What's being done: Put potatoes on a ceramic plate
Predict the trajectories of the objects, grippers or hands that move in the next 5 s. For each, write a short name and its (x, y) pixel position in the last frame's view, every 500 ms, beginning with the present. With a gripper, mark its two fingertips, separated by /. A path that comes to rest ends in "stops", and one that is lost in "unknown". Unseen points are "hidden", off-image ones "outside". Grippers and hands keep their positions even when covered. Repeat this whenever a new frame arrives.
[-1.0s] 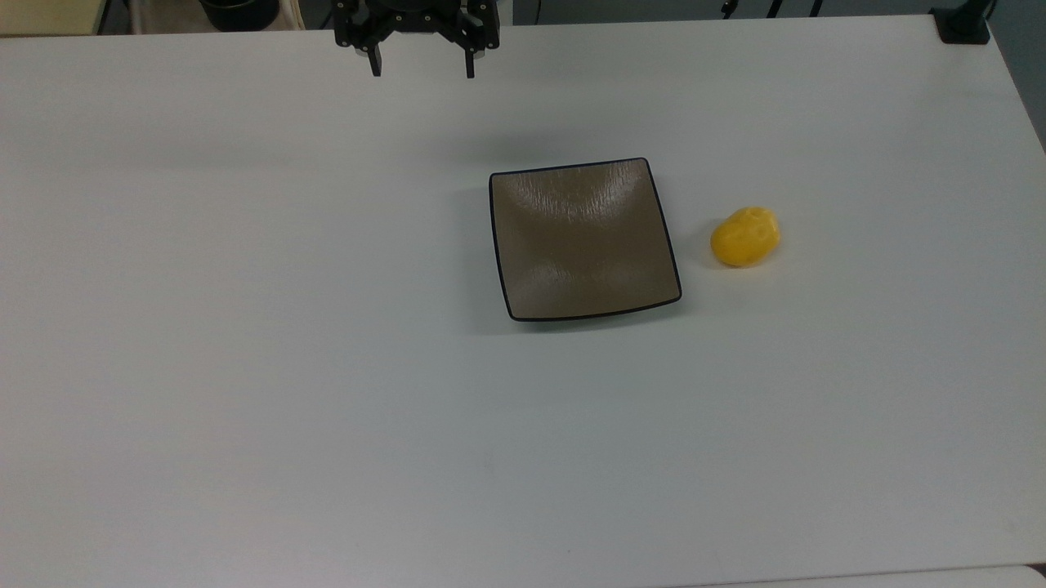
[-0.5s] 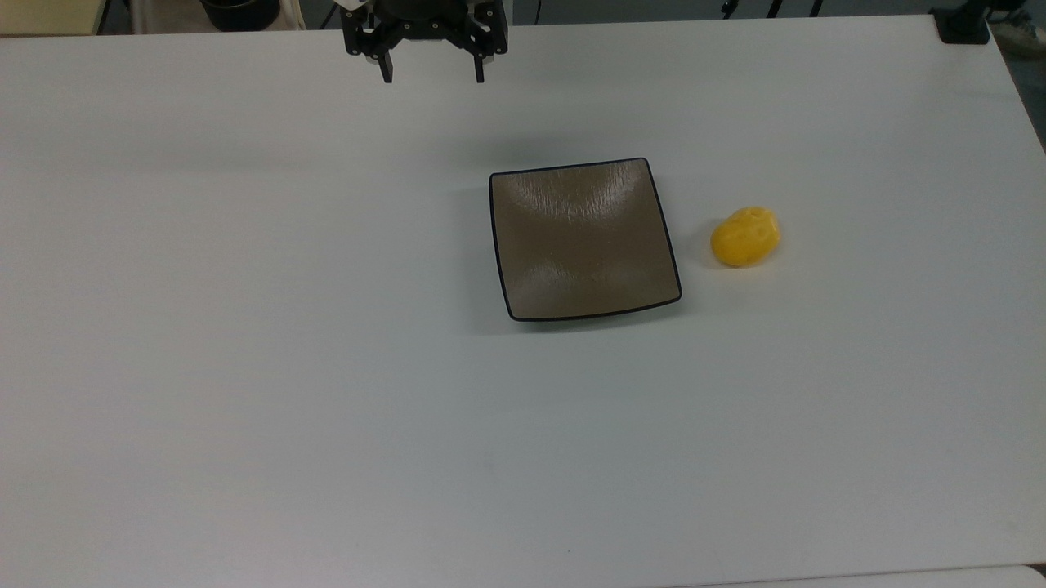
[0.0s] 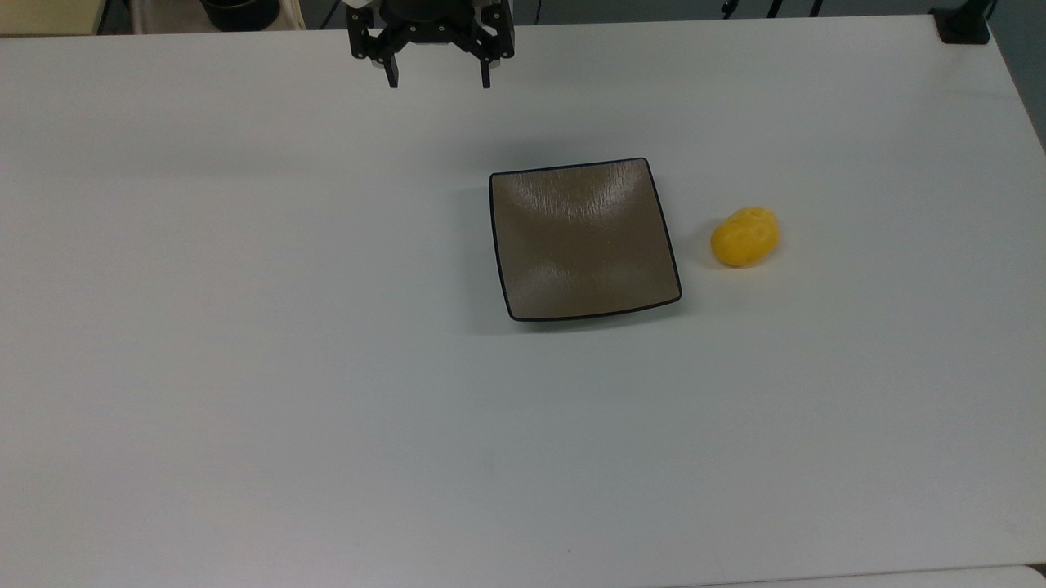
yellow potato: (745, 237) (745, 237) (745, 237) (745, 237) (745, 237) (745, 237) (744, 238) (745, 238) (725, 234) (671, 242) (630, 265)
gripper: (400, 82)/(484, 82) (439, 88)/(517, 105) (567, 109)/(634, 138) (670, 147)/(725, 185) (718, 175)/(771, 213) (724, 199)/(775, 239) (726, 230)/(760, 259) (724, 236)/(761, 264) (707, 233)/(750, 258) (644, 238)/(687, 263) (621, 239)/(672, 270)

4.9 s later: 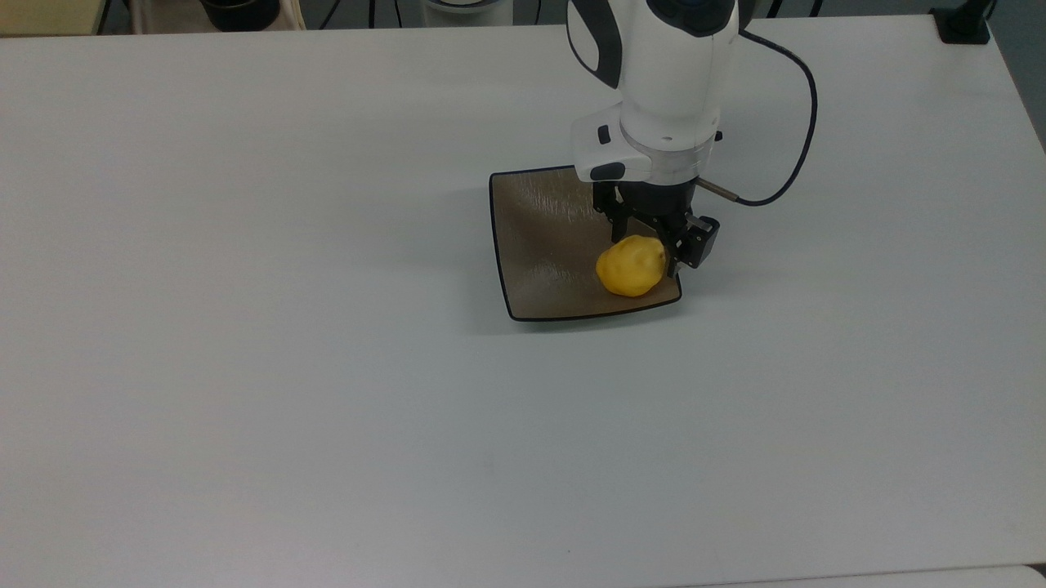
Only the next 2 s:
yellow potato: (633, 266) (605, 255) (589, 245) stops
gripper: (621, 239)/(672, 270) (593, 222)/(653, 254) (537, 192)/(609, 206) (472, 145)/(549, 154) (432, 75)/(513, 82)

